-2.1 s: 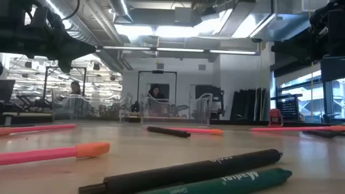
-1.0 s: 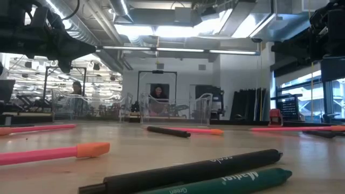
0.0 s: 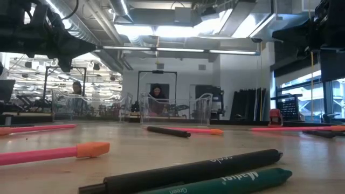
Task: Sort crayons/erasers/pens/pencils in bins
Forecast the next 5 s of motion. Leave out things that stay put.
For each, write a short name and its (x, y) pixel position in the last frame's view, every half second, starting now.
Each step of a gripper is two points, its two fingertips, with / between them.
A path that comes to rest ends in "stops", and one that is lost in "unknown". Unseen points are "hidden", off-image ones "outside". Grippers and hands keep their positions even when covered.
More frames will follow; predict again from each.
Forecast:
robot's left gripper: (95, 47)/(95, 47) (88, 4)/(88, 4) (95, 13)/(95, 13) (69, 19)/(69, 19) (49, 20)/(49, 20) (21, 28)/(24, 27) (20, 23)/(23, 22) (16, 26)/(27, 23) (4, 90)/(16, 87) (1, 113)/(12, 112) (5, 118)/(15, 115)
robot's right gripper: (271, 34)/(271, 35) (271, 35)/(271, 35) (279, 7)/(279, 7) outside outside outside outside outside stops

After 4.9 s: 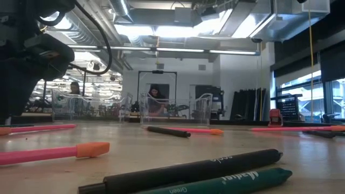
pink pencil with orange eraser cap: (38, 129) (38, 129) (40, 129) (53, 120) (73, 105) (96, 61) (110, 36) (112, 38) (102, 59) (92, 83) (92, 96)
robot's left gripper: (5, 118)/(16, 115) outside/(4, 132) outside/(2, 140) outside (42, 104)/(42, 104) (78, 55)/(79, 55) (92, 27)/(92, 27) (93, 38)/(93, 38) (83, 51)/(83, 51) (70, 80)/(70, 80) (69, 94)/(69, 94)

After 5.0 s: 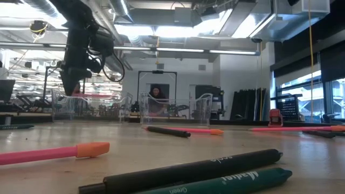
pink pencil with orange eraser cap: (92, 96) (92, 95) (86, 107) (90, 104) (99, 98) (99, 100) (97, 108) (95, 115) (93, 120) stops
robot's left gripper: (69, 94)/(69, 94) (70, 95)/(71, 95) (70, 95)/(71, 95) (69, 94)/(70, 95) (78, 86)/(78, 86) (77, 88)/(77, 88) (77, 89)/(78, 90) (81, 88)/(83, 88) (89, 59)/(93, 57) (119, 15)/(121, 9) (106, 6)/outside

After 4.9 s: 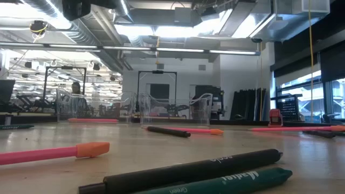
black pen: (168, 131) (168, 131) (168, 131) (168, 131) (168, 131) (168, 131) (164, 131) (160, 121) (156, 97) (166, 86) (173, 88)
robot's left gripper: (115, 6)/outside (66, 13)/(63, 6) (58, 3)/outside (59, 3)/outside (60, 3)/outside (60, 3)/outside (60, 3)/outside (60, 3)/outside (60, 3)/outside outside (89, 4)/outside
robot's right gripper: outside (233, 8)/(233, 10) (185, 23)/(197, 35) (175, 93)/(188, 96) (171, 128)/(184, 128) (172, 138)/(184, 137) (176, 139)/(179, 139) (175, 136)/(179, 136) (167, 100)/(170, 101) (183, 76)/(185, 76) (180, 86)/(182, 86)

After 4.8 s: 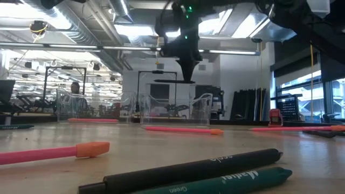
black pen: (174, 81) (172, 97) (170, 113) (169, 118) stops
dark green crayon: (13, 127) (13, 127) (13, 127) (13, 127) (13, 127) (13, 127) (13, 127) (13, 127) (14, 127) (14, 127) (27, 118)
robot's left gripper: (85, 1)/outside (92, 8)/(93, 3) (93, 9)/(93, 3) (81, 22)/(82, 17) (44, 45)/(49, 42) (16, 76)/(23, 75) (10, 110)/(16, 110) (9, 118)/(15, 118) (8, 131)/(13, 131) (10, 131)/(11, 131) (24, 124)/(24, 124)
robot's right gripper: (186, 82)/(187, 82) (184, 99)/(185, 98) (186, 105)/(188, 104) (180, 86)/(184, 86) (164, 14)/(166, 19) outside outside stops

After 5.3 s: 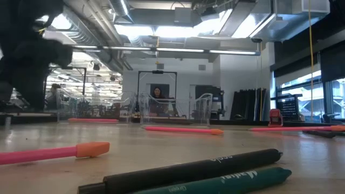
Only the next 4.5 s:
dark green crayon: (37, 111) (81, 49) (93, 26) stops
robot's left gripper: (41, 109)/(41, 109) (90, 46)/(91, 45) (99, 26)/(99, 26) stops
robot's right gripper: outside outside outside/(127, 3) (119, 18)/(118, 20) (115, 16)/(113, 19) (109, 13)/(108, 15) (107, 18)/(106, 20) stops

